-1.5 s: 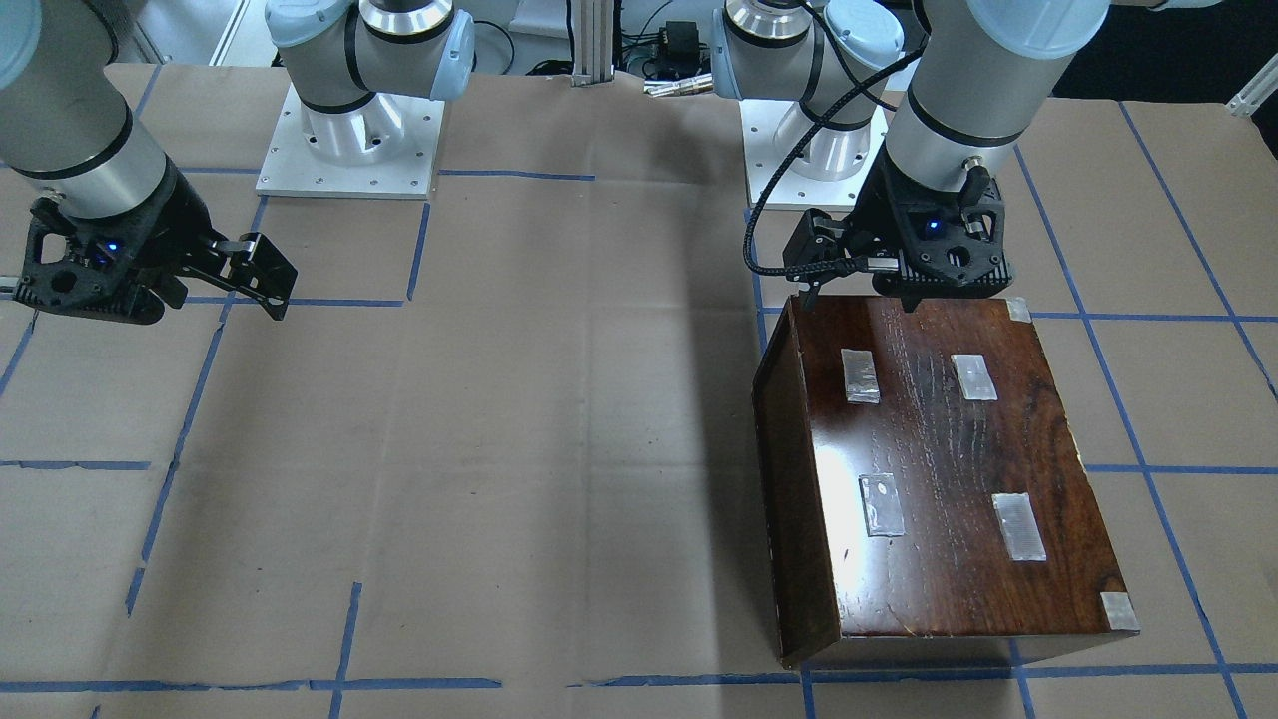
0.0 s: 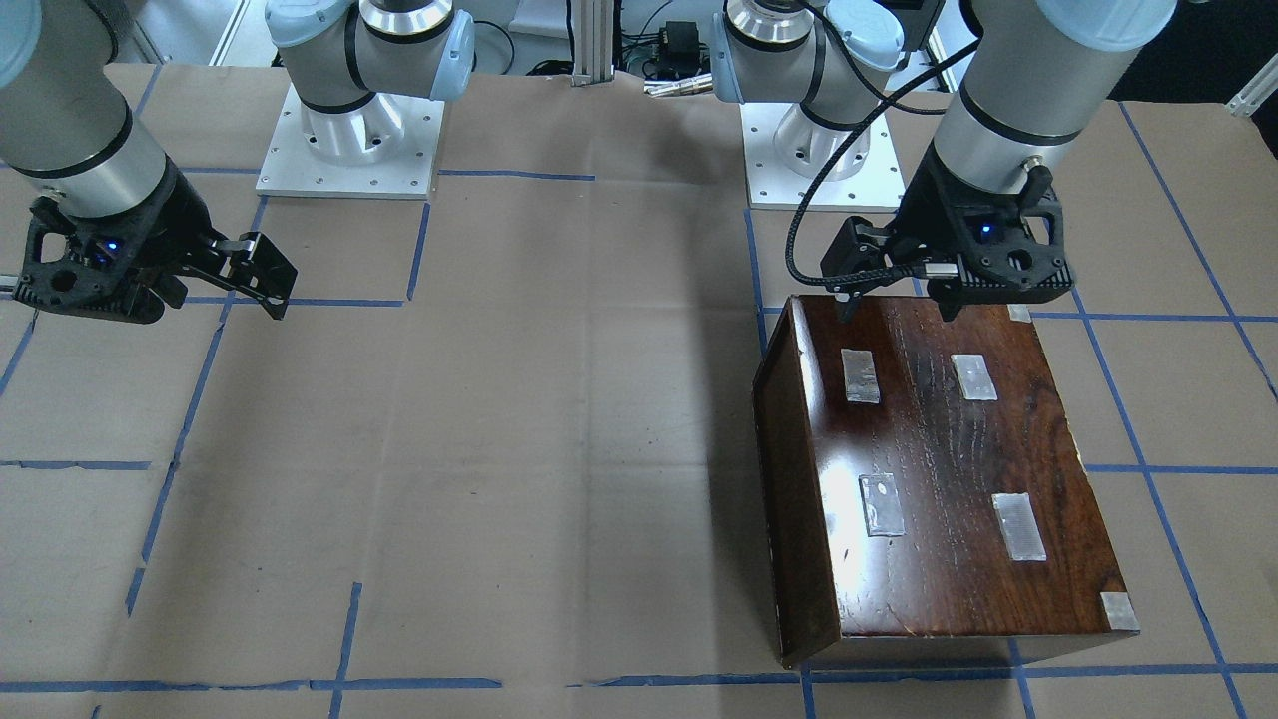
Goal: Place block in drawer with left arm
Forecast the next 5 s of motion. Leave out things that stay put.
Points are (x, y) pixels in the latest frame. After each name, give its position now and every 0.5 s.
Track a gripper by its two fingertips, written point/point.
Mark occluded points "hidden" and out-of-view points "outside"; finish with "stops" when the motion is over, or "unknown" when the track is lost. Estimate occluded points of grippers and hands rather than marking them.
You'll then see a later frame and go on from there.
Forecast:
robot's left gripper: (941, 315)/(847, 315) (1088, 339)/(1000, 347) (1203, 396)/(1122, 400) (1231, 439)/(1164, 438) (1189, 456)/(1130, 450) (1154, 466)/(1099, 456) (1121, 468)/(1069, 456) (1110, 470)/(1059, 458) (1104, 475)/(1053, 463) stops

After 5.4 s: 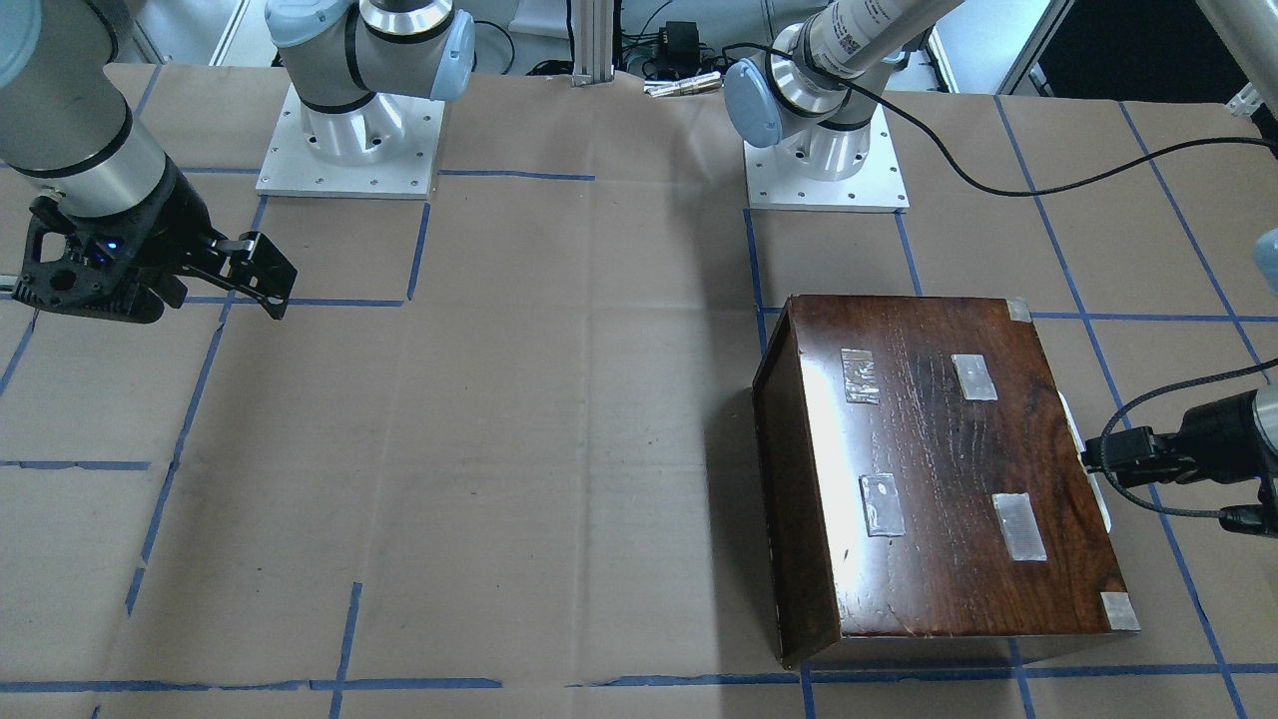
light wooden drawer: (1042, 471) (1070, 473) (1098, 474) (1123, 476) (1139, 477) stops
robot's left gripper: (1113, 480)/(1061, 470) (1154, 473)/(1101, 465) (1185, 467)/(1132, 460) (1214, 460)/(1159, 453) (1237, 457)/(1179, 450) outside/(1222, 445) outside/(1267, 456) outside outside outside outside

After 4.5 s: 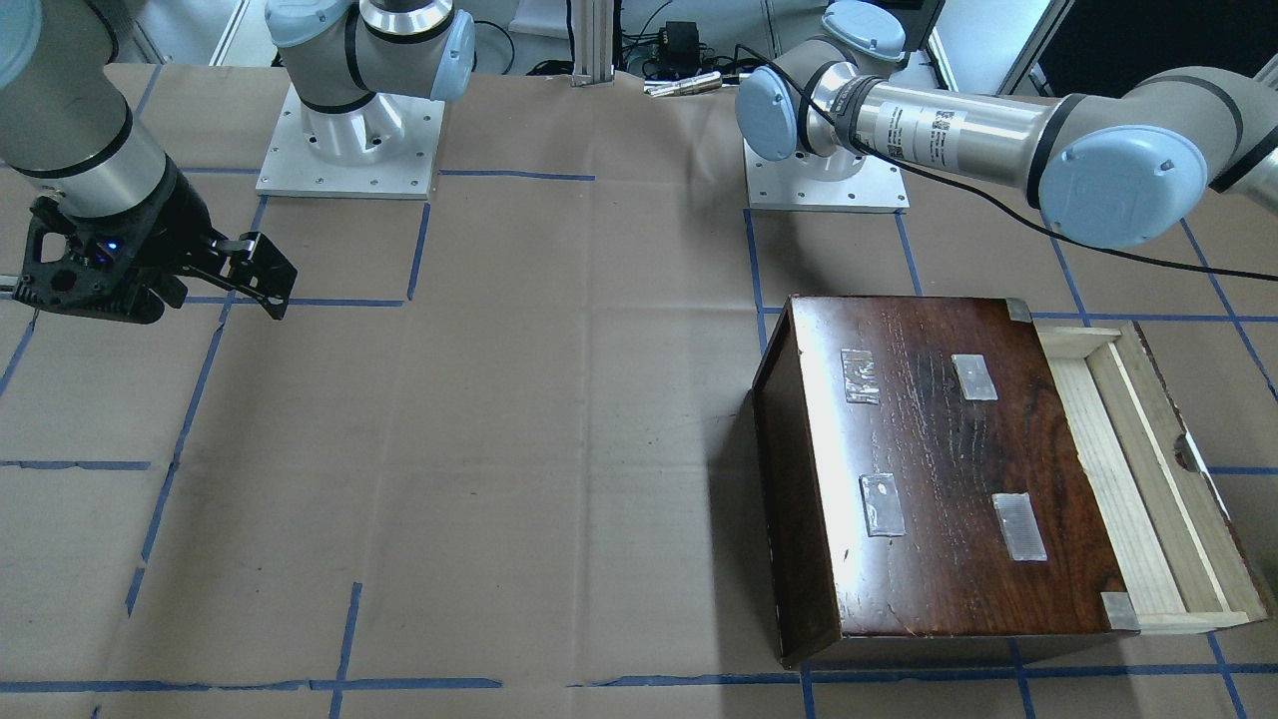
yellow block: hidden hidden hidden hidden hidden (1248, 393) (1220, 400) (1173, 412) (1126, 424) (1112, 438) (1106, 447)
robot's left gripper: outside outside outside outside outside outside (1206, 405)/(1163, 408) (1136, 406)/(1094, 411) (1125, 437)/(1084, 443) (1132, 438)/(1081, 444) (1172, 416)/(1096, 426)

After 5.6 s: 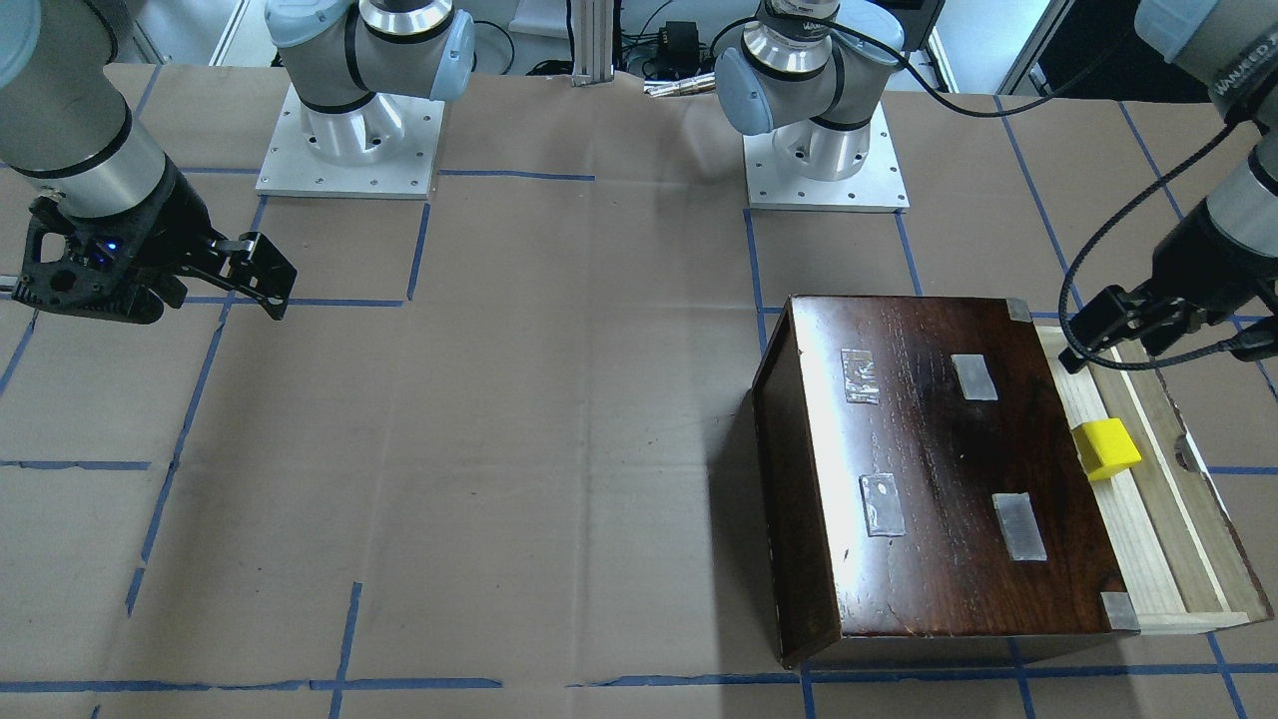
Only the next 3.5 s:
robot's left gripper: (1143, 353)/(1067, 369) (1031, 321)/(954, 340) (922, 297)/(838, 311) (898, 285)/(808, 289) (894, 287)/(803, 286) (893, 284)/(803, 281) stops

